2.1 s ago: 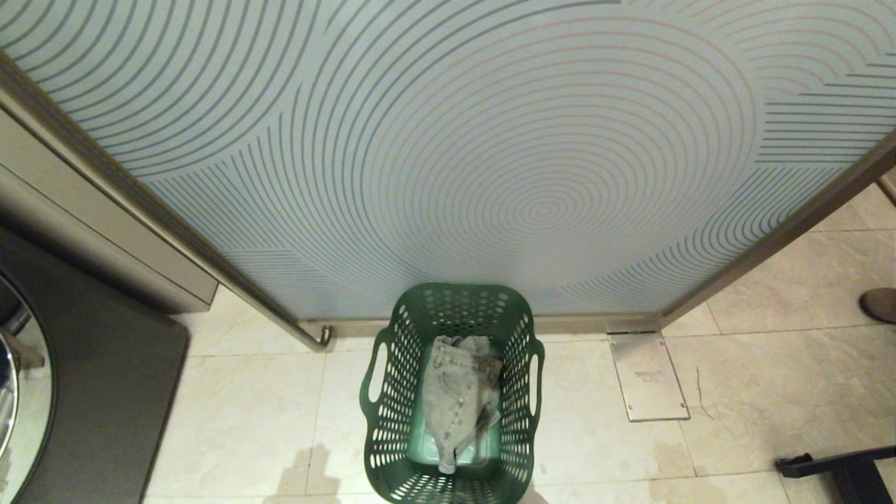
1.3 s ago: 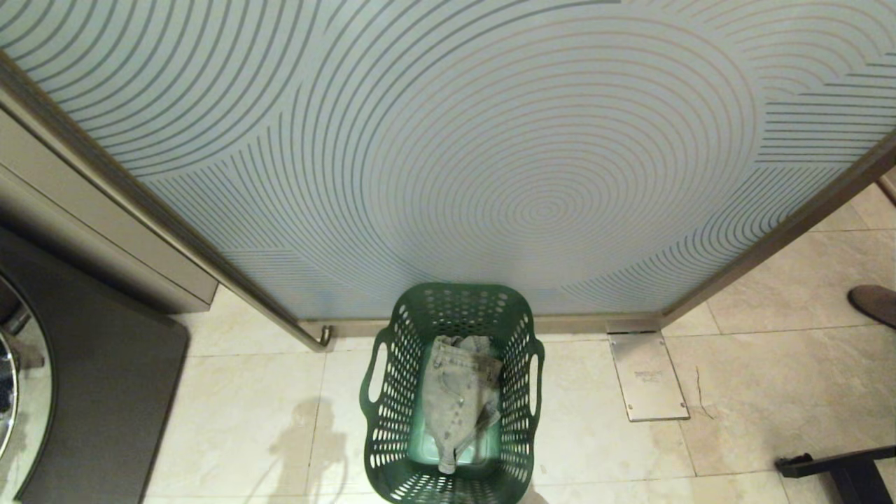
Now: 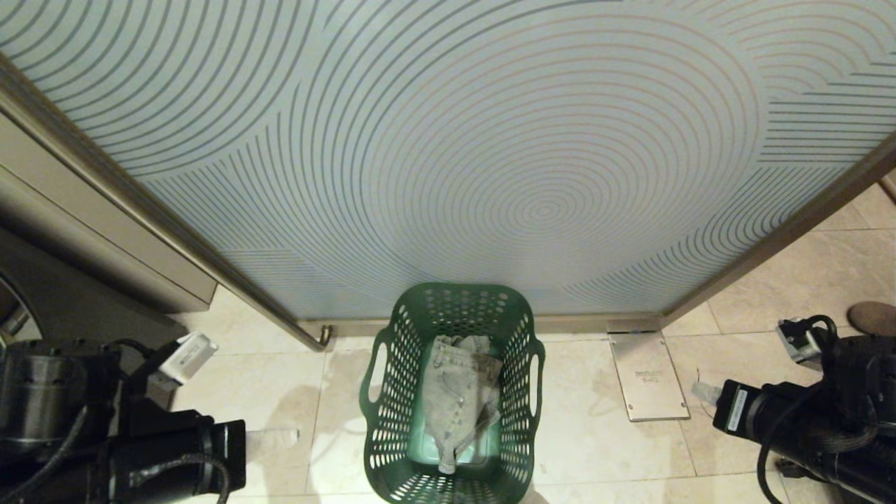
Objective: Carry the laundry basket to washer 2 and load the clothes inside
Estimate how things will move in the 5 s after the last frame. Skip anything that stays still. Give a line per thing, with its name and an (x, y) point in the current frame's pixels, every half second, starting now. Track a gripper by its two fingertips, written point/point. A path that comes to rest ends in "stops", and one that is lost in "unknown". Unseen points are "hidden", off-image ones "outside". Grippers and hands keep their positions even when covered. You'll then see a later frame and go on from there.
robot's left gripper: (295, 432)/(297, 432) (328, 384)/(331, 384) (349, 365)/(351, 365) (331, 359)/(343, 360) (324, 355)/(365, 358) (316, 359)/(367, 362) (321, 370)/(372, 375) (335, 384)/(385, 389) (349, 387)/(397, 393) (346, 381)/(394, 385) (349, 381)/(396, 385)
robot's right gripper: (698, 385)/(701, 386) (663, 366)/(665, 366) (637, 338)/(639, 339) (605, 338)/(613, 340) (569, 322)/(605, 333) (539, 324)/(585, 336) (526, 331)/(574, 342) (504, 341)/(555, 350) (501, 360)/(551, 368) (495, 377)/(547, 382) (489, 392)/(541, 394)

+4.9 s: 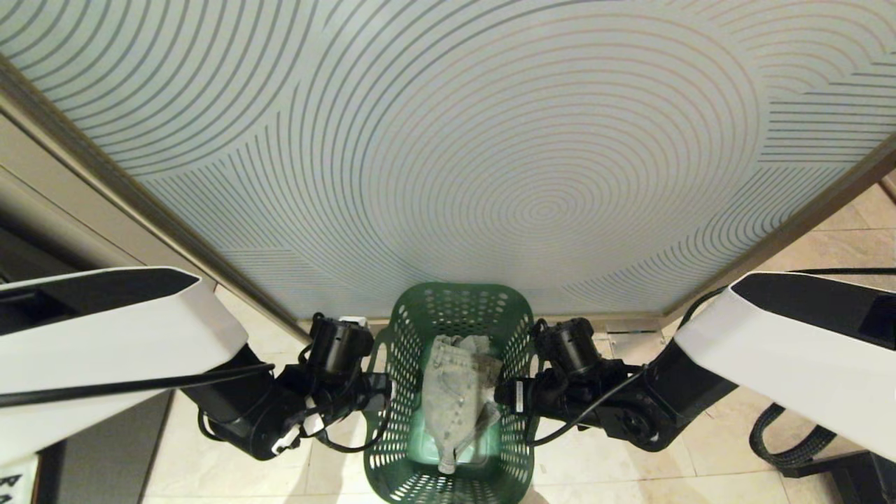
robot's left gripper: (347, 381)/(395, 385) (354, 371)/(401, 374) (354, 371)/(401, 375) (353, 371)/(400, 374) (365, 378)/(412, 381) (379, 388)/(426, 385) (398, 386)/(443, 383) stops
robot's right gripper: (490, 391)/(542, 393) (489, 392)/(541, 394) (489, 381)/(541, 384) (487, 367)/(539, 370) (484, 368)/(535, 371) (481, 368)/(531, 368) (478, 365)/(527, 365) (471, 349)/(521, 351) (471, 350)/(520, 352) (471, 354)/(520, 355) (472, 372)/(523, 371)

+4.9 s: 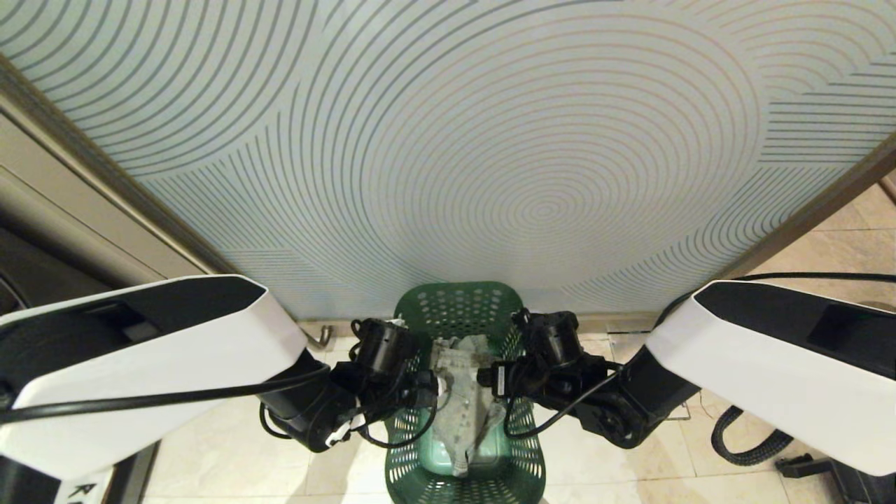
grey garment: (465, 396) (466, 397) (468, 399) (470, 402) (470, 402) (472, 404) (471, 405) (471, 406) (470, 407) (468, 412) (465, 417)
robot's left gripper: (401, 389)/(446, 385) (404, 392)/(449, 387) (426, 391)/(431, 390) (434, 395)/(438, 395) (439, 394)/(444, 394) (446, 394)/(450, 394) (451, 394)/(456, 394) (451, 396)/(456, 396) (451, 397)/(455, 398) (449, 401)/(454, 401) (445, 402)/(449, 402)
robot's right gripper: (472, 370)/(522, 369) (473, 374)/(524, 373) (478, 377)/(529, 376) (499, 380)/(520, 380) (507, 377)/(512, 377) (509, 378)/(514, 378) (510, 378)/(515, 378) (508, 380)/(512, 380) stops

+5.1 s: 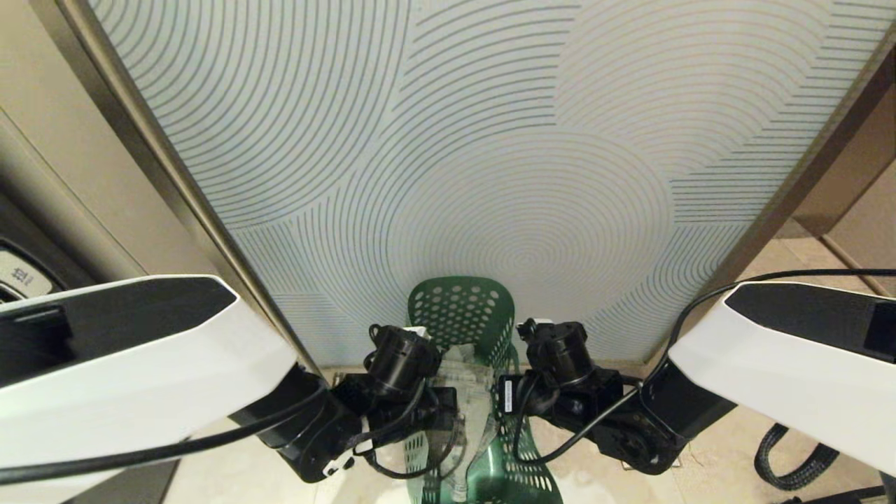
green laundry basket: (472, 405) (472, 406) (468, 412) (467, 414) (466, 416) (467, 419) stops
grey garment: (465, 417) (462, 425) (456, 440) (456, 444) (456, 449) (458, 453) (459, 456) stops

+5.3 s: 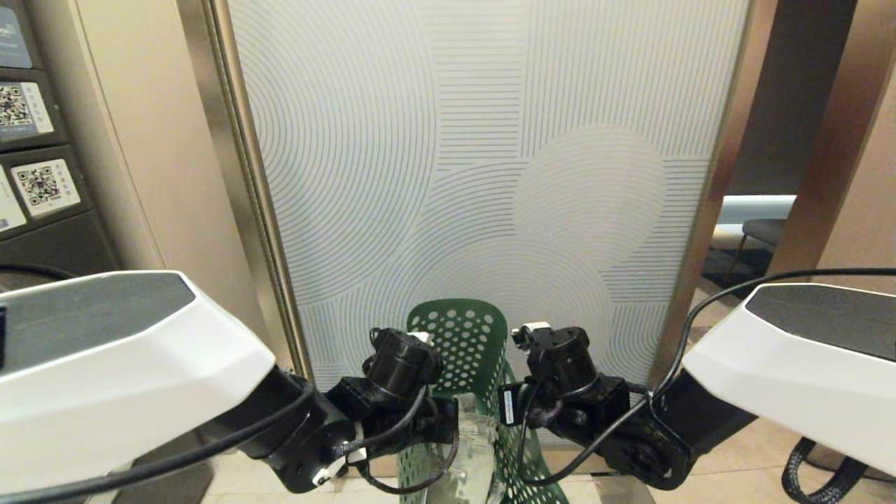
green laundry basket: (472, 426) (472, 427) (473, 428) (473, 428) (474, 430) (475, 431) (478, 432) (485, 433) (495, 433) (502, 434) (510, 435)
grey garment: (463, 461) (464, 462) (465, 463) (466, 465) (468, 466) (469, 468) (474, 469) (480, 469) (487, 470) (493, 471) (500, 473)
robot's left gripper: (443, 411)/(448, 411) (443, 411)/(448, 412) (443, 411)/(448, 411) (442, 411)/(447, 412) (441, 413)/(446, 414) (441, 414)/(446, 414) (443, 415)/(448, 415) (454, 408)/(459, 408) (466, 412)/(471, 412) (473, 411)/(478, 412) (480, 410)/(485, 410)
robot's right gripper: (504, 385)/(509, 384) (505, 386)/(510, 385) (506, 387)/(510, 387) (506, 388)/(511, 388) (507, 390)/(511, 389) (508, 391)/(513, 390) (512, 390)/(517, 389) (518, 388)/(522, 387) (529, 385)/(534, 385) (537, 389)/(541, 388) (542, 386)/(546, 385)

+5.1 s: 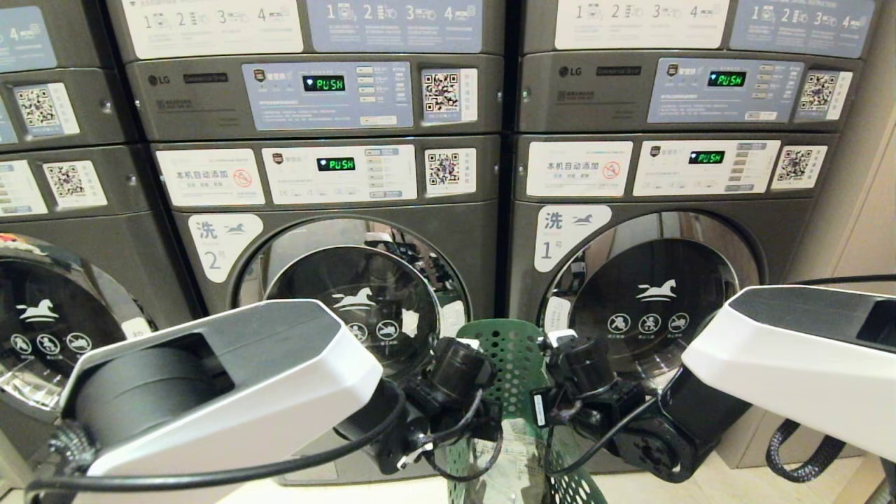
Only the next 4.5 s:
green laundry basket: (512, 435) (516, 434) (518, 432) (519, 430) (519, 428) (519, 423) (519, 418) (518, 411) stops
grey garment: (501, 473) (505, 471) (507, 470) (509, 468) (511, 465) (511, 458) (511, 449) (511, 436) (512, 428) (512, 426)

